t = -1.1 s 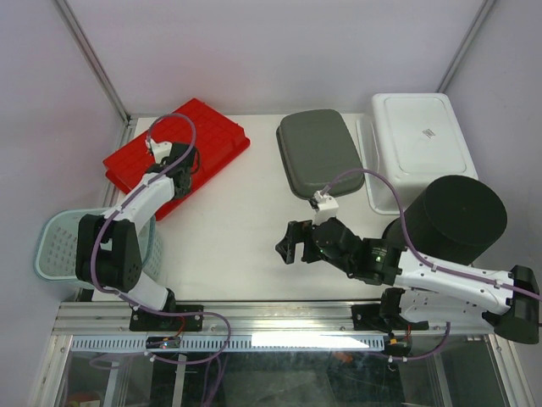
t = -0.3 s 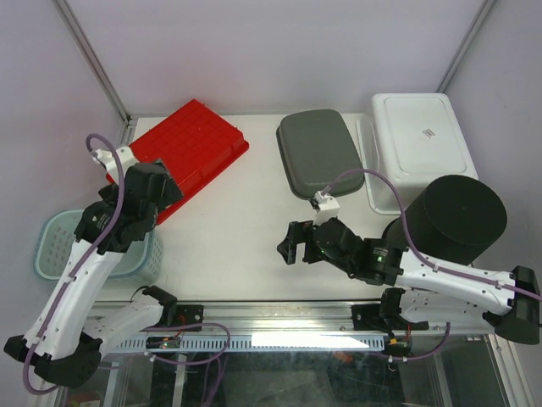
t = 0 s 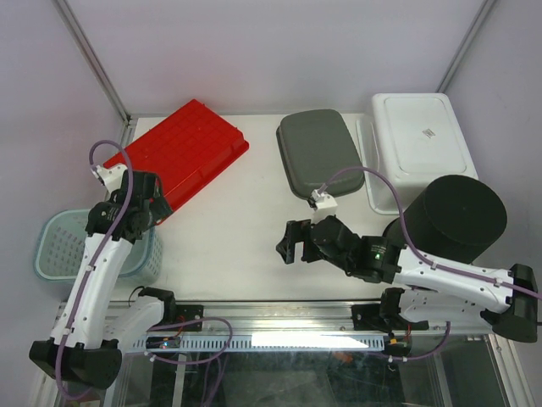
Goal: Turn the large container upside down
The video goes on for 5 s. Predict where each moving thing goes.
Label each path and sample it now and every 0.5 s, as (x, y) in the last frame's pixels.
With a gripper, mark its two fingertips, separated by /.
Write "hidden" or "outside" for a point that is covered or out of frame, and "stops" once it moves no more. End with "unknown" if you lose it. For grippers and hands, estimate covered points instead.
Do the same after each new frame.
light blue perforated basket: (99, 248) (126, 243) (166, 245) (202, 236) (282, 219) (336, 225) (344, 236) (342, 230) (353, 224) (359, 228) (352, 235)
black round bucket: (447, 225) (447, 225) (447, 225) (447, 225) (446, 227) (445, 229) (446, 229) (445, 229) (447, 229) (454, 229) (458, 229)
robot's left gripper: (128, 230)/(159, 212) (177, 225)/(186, 219) (217, 233)/(229, 227) (241, 233)/(246, 232) (313, 195)/(317, 193) (331, 201)/(332, 198) (333, 208)/(333, 206) (329, 202)/(329, 199) (333, 194)/(334, 192) (352, 196)/(352, 193) (322, 201)/(322, 198)
robot's right gripper: (278, 246)/(304, 240) (283, 244)/(310, 238) (289, 239)/(317, 234) (302, 234)/(331, 230) (359, 194)/(384, 195) (373, 192)/(398, 193) (369, 194)/(395, 195) (365, 196)/(391, 197) stops

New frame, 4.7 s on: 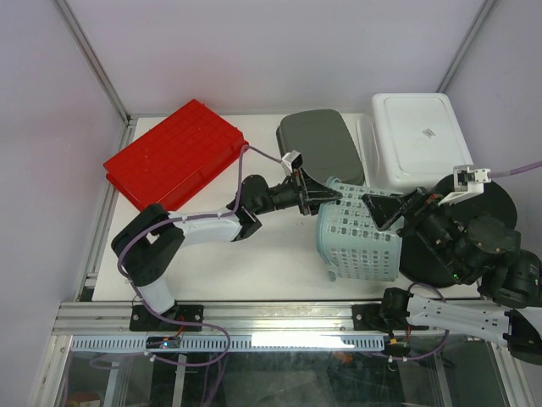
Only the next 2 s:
light blue perforated basket: (360, 231) (346, 238) (339, 247) (336, 251) (336, 251)
robot's left gripper: (342, 198)/(342, 195) (312, 210)/(312, 207) (279, 232)/(295, 220) (242, 202)/(268, 196) (198, 183)/(228, 175)
robot's right gripper: (365, 194)/(390, 194) (362, 195)/(388, 194) (354, 197)/(380, 196) (342, 199)/(370, 197) (305, 205)/(338, 198)

